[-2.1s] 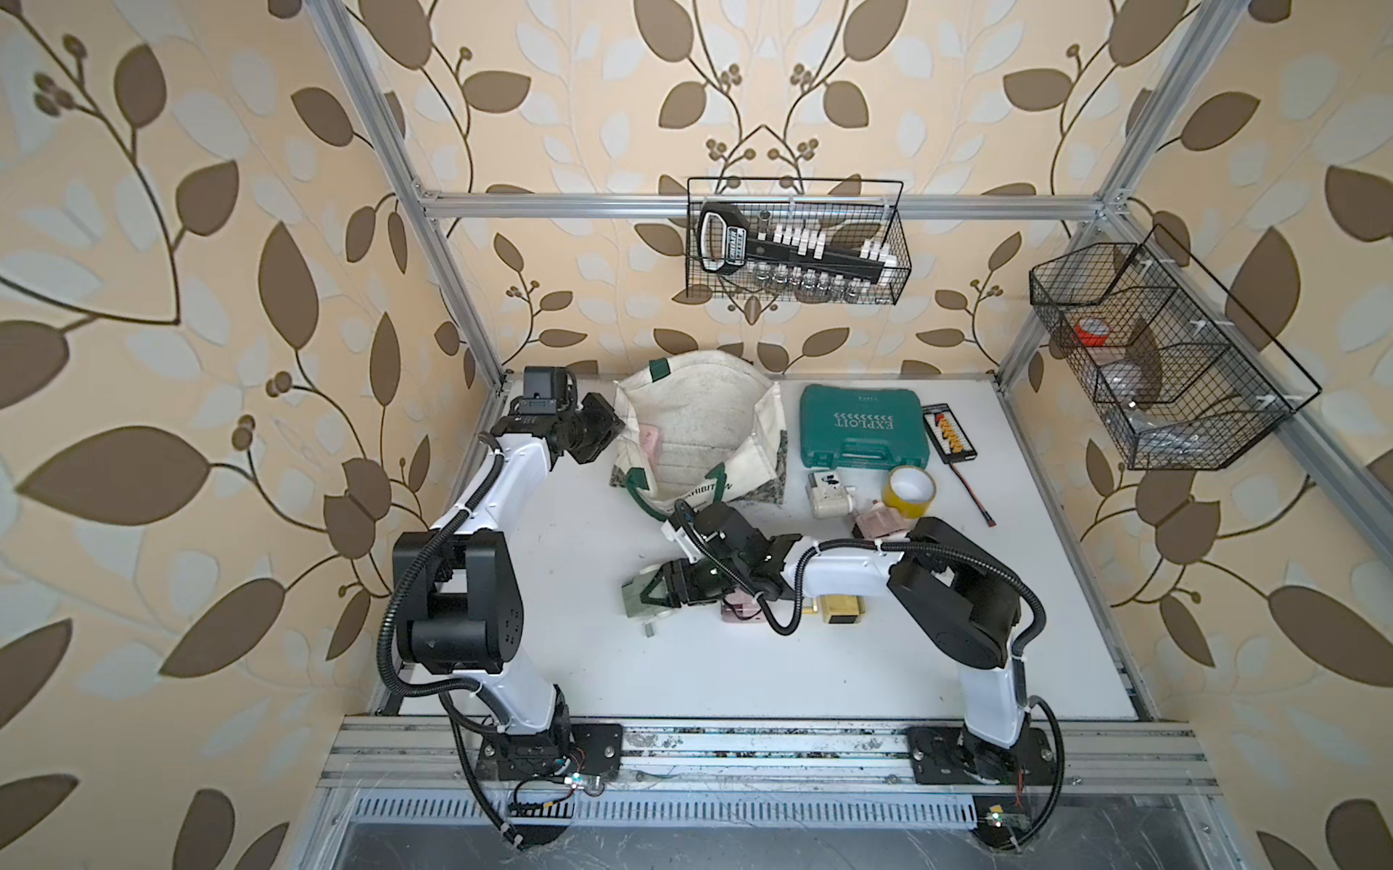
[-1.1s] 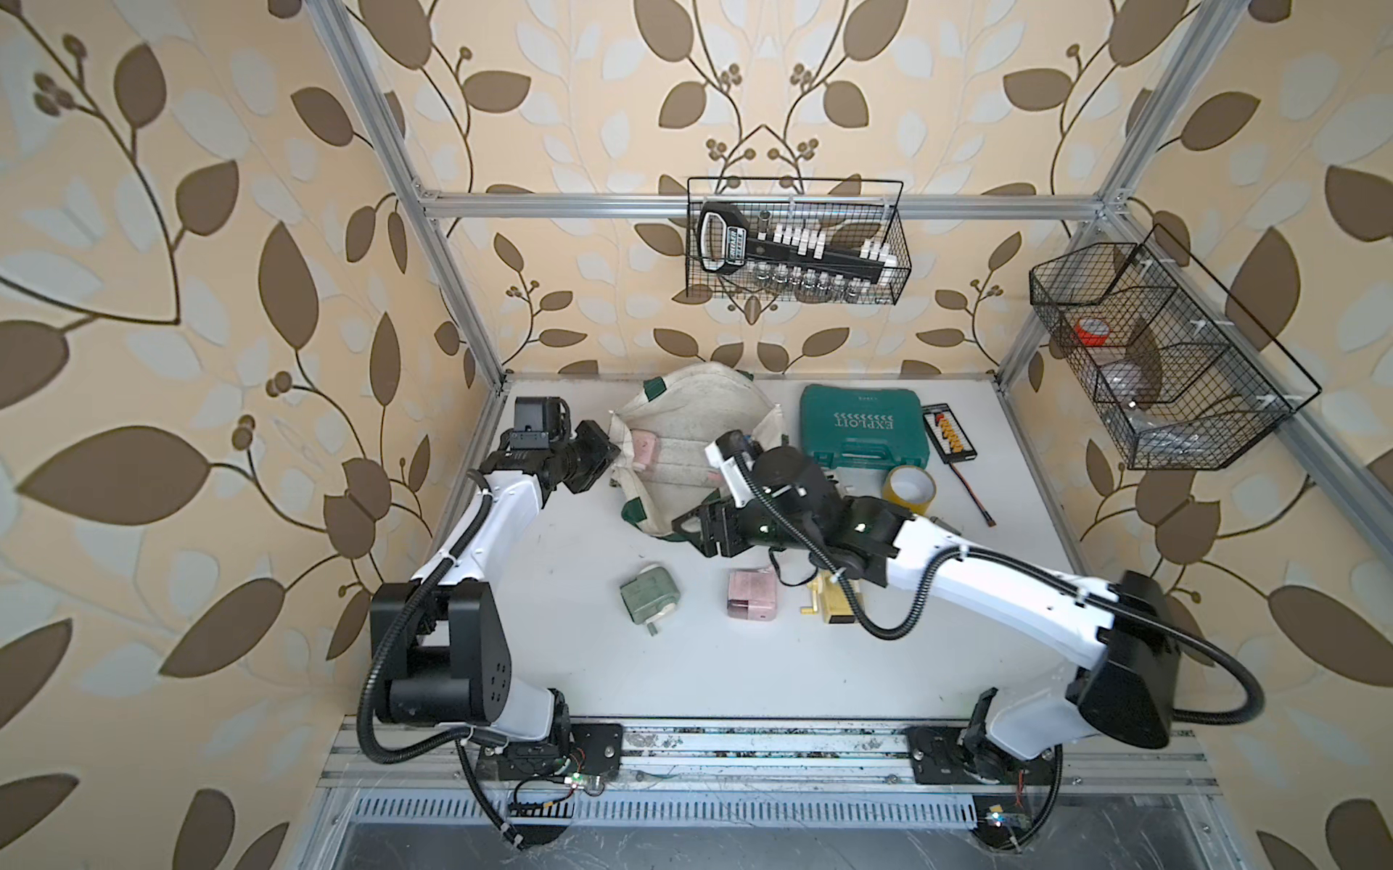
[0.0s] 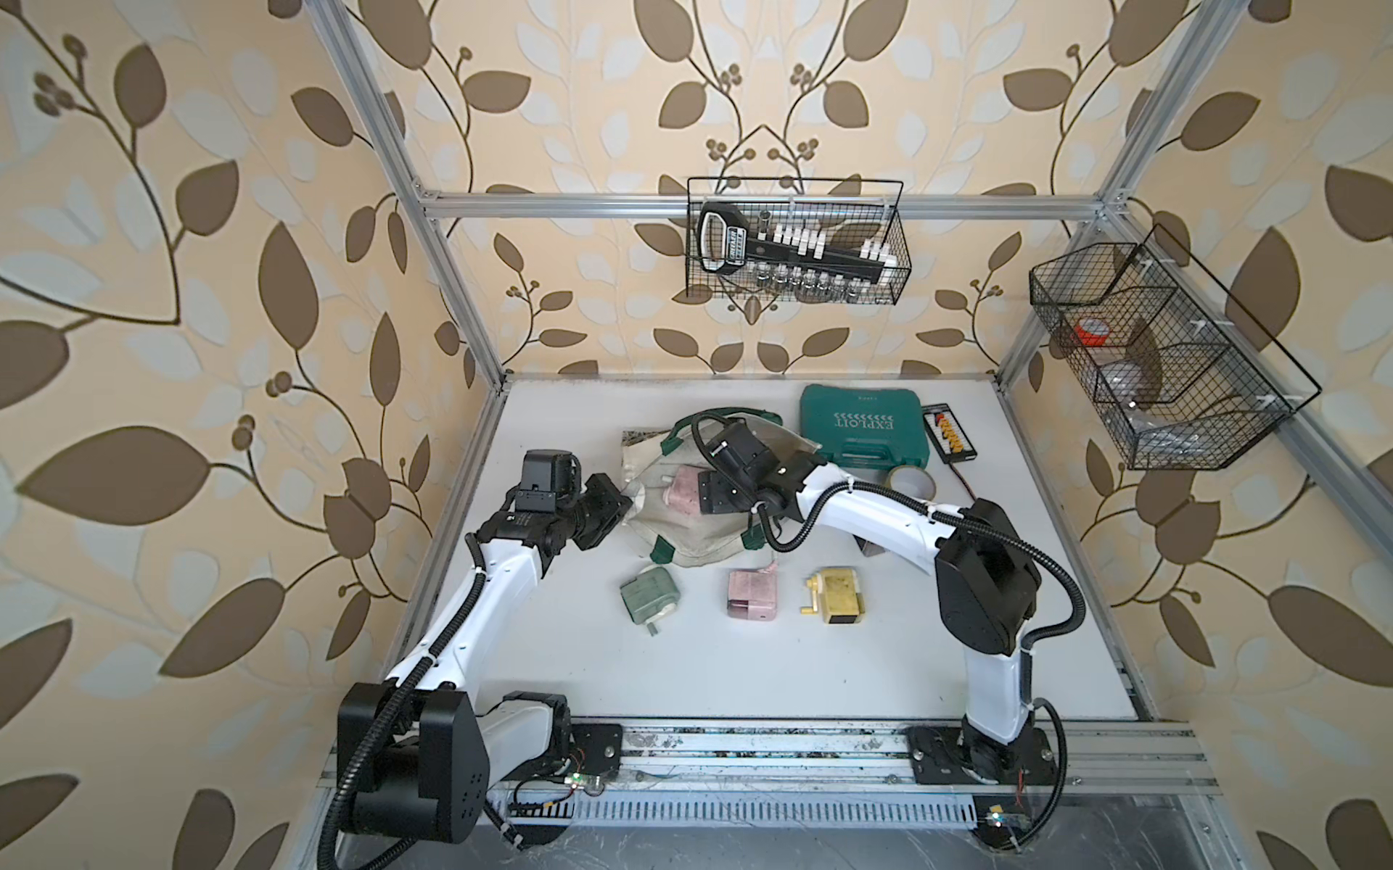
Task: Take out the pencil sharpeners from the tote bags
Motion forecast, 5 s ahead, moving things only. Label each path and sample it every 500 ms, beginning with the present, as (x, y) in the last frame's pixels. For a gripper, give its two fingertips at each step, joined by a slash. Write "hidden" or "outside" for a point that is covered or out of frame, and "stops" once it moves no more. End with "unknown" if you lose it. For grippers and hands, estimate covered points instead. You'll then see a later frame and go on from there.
cream tote bag with green handles: (710, 489) (712, 487) (711, 487) (710, 487) (710, 486) (710, 483) (709, 463) (708, 435) (710, 423) stops
pink pencil sharpener: (681, 494) (683, 506) (684, 508) (682, 506) (687, 503) (694, 498) (703, 465) (712, 466) (701, 527) (693, 564) (687, 570)
robot's left gripper: (630, 503)/(631, 502) (637, 505)/(637, 504) (641, 506)/(642, 506) (642, 505)/(643, 504) (642, 506)/(643, 505) (643, 502)/(644, 501) (643, 487)/(643, 486) (647, 419)/(648, 418) (634, 402)/(634, 401) stops
robot's right gripper: (702, 494)/(745, 491) (681, 493)/(729, 506) (674, 493)/(721, 510) (666, 484)/(706, 498) (675, 490)/(708, 500) (683, 484)/(714, 492) (685, 458)/(716, 464) (729, 440)/(759, 445) (694, 524)/(724, 518) (684, 561)/(714, 553) (664, 563)/(694, 554)

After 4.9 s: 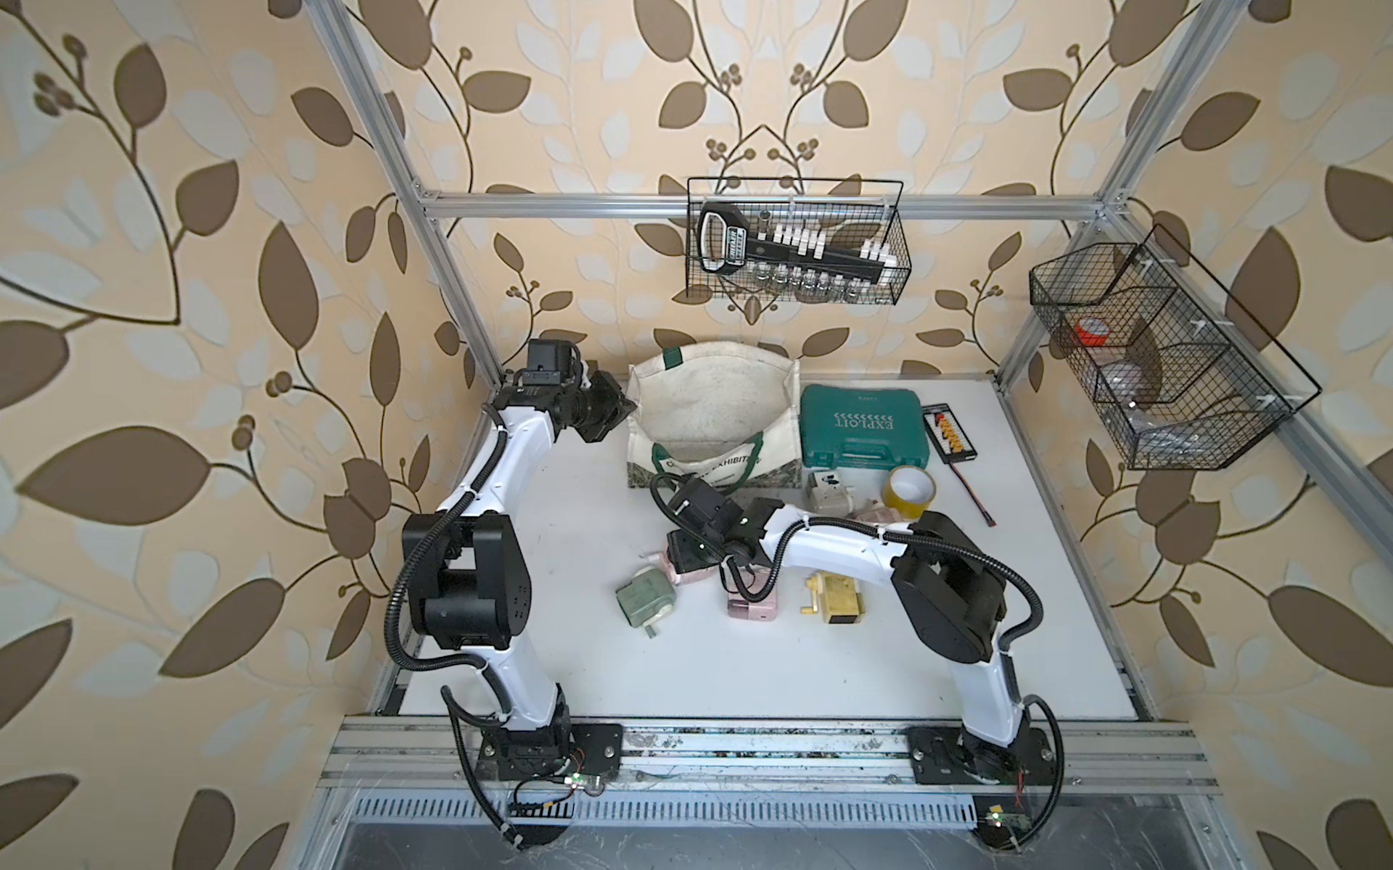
cream tote bag with green handles: (714, 415) (714, 415) (714, 415) (714, 418) (714, 431) (715, 452) (717, 466) stops
robot's left gripper: (634, 406)/(635, 405) (635, 407)/(636, 406) (635, 408)/(636, 407) (635, 412)/(636, 411) (635, 439)/(636, 438) (635, 488)/(635, 488) (647, 512)/(648, 511) stops
robot's right gripper: (670, 555)/(701, 548) (668, 572)/(698, 561) (670, 577)/(702, 565) (670, 561)/(716, 542) (710, 450)/(756, 444) (676, 478)/(710, 476) (723, 468)/(774, 463) (734, 465)/(786, 462) (733, 448)/(776, 474) (745, 451)/(775, 480) (744, 444)/(776, 481)

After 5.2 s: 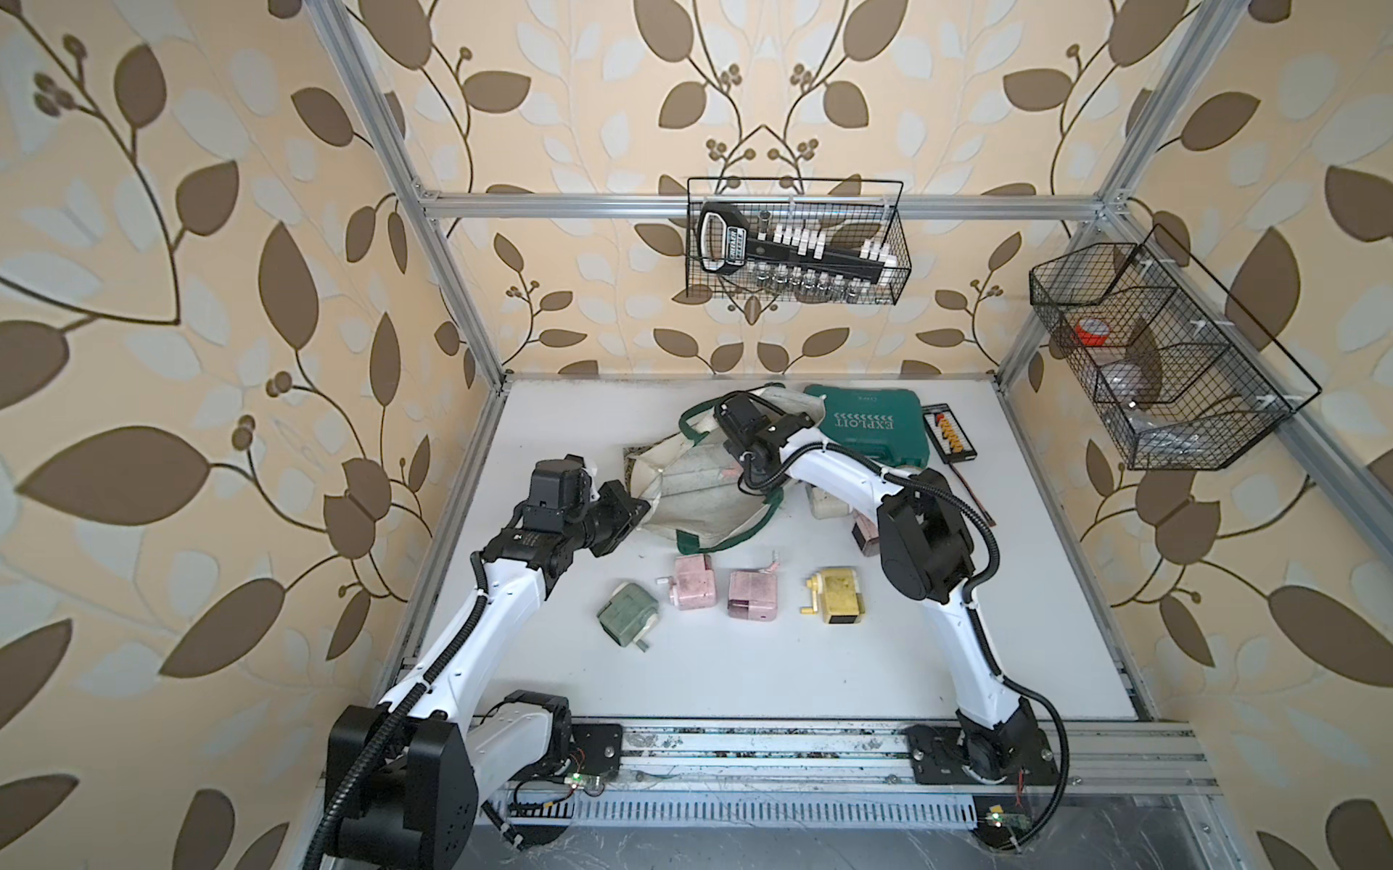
cream tote bag with green handles: (723, 468) (723, 468) (723, 469) (724, 471) (725, 472) (728, 470) (729, 468) (727, 468) (722, 465) (719, 447) (714, 424)
pink pencil sharpener: (744, 461) hidden hidden hidden hidden hidden hidden (744, 463) (739, 451) (743, 429) (752, 455)
robot's left gripper: (647, 507)/(648, 506) (647, 507)/(648, 506) (647, 515)/(648, 514) (647, 513)/(647, 512) (654, 517)/(655, 516) (654, 512)/(655, 511) (655, 510)/(655, 509) (655, 514)/(655, 513) (654, 507)/(654, 506) (655, 471)/(656, 470) (624, 416)/(625, 415)
robot's right gripper: (746, 448)/(774, 482) (754, 457)/(773, 479) (731, 466)/(759, 477) (740, 454)/(771, 465) (747, 450)/(786, 479) (756, 450)/(779, 482) (769, 459)/(785, 478) (755, 456)/(775, 471) (722, 437)/(745, 447) (725, 434)/(747, 439) (750, 458)/(770, 460)

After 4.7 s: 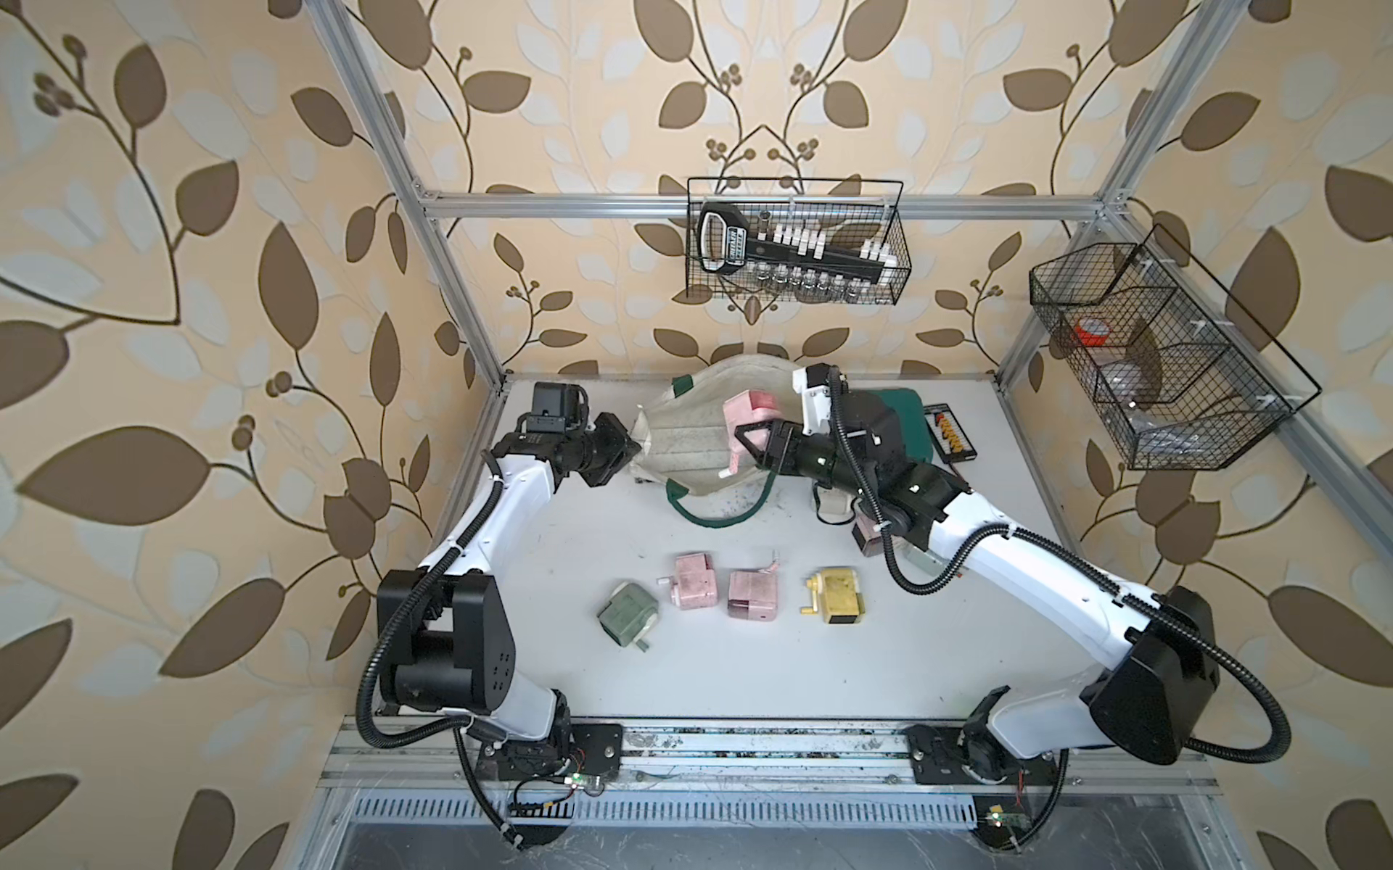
pink pencil sharpener: (751, 420) (746, 477) (708, 502) (629, 498) (589, 532) (578, 546) (578, 548) (587, 548) (595, 550) stops
robot's left gripper: (636, 447)/(637, 446) (630, 416)/(630, 414) (601, 427)/(625, 390) (496, 453)/(526, 406) (510, 470)/(535, 423) (520, 467)/(540, 420) (523, 464)/(543, 418) (528, 467)/(546, 421) (528, 466)/(546, 421) (527, 467)/(546, 421) (571, 503)/(600, 459)
robot's right gripper: (739, 431)/(760, 434) (734, 499)/(753, 500) (704, 515)/(723, 515) (618, 513)/(639, 509) (569, 539)/(591, 538) (570, 555)/(591, 556) (569, 556)/(591, 557) (570, 551)/(604, 552) (581, 543)/(618, 542) (592, 495)/(637, 486) (847, 420)/(904, 427)

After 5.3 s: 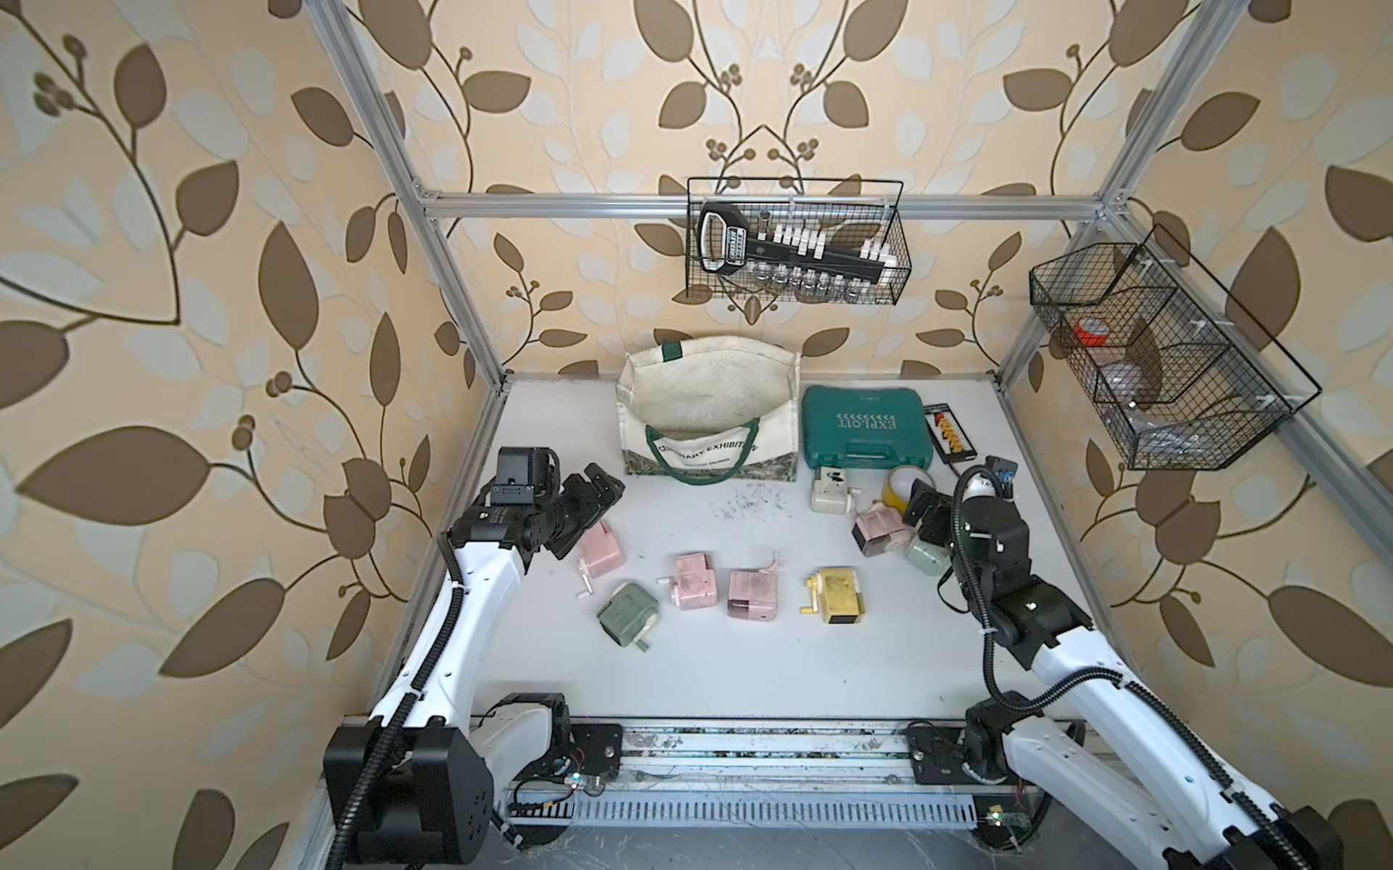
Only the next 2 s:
robot's left gripper: (583, 526)/(620, 486) (554, 524)/(599, 490) (539, 509)/(589, 486) (561, 515)/(614, 511) (559, 508)/(611, 502)
robot's right gripper: (915, 483)/(972, 501) (940, 493)/(996, 512) (943, 493)/(996, 513) (926, 498)/(980, 509) (905, 493)/(958, 494)

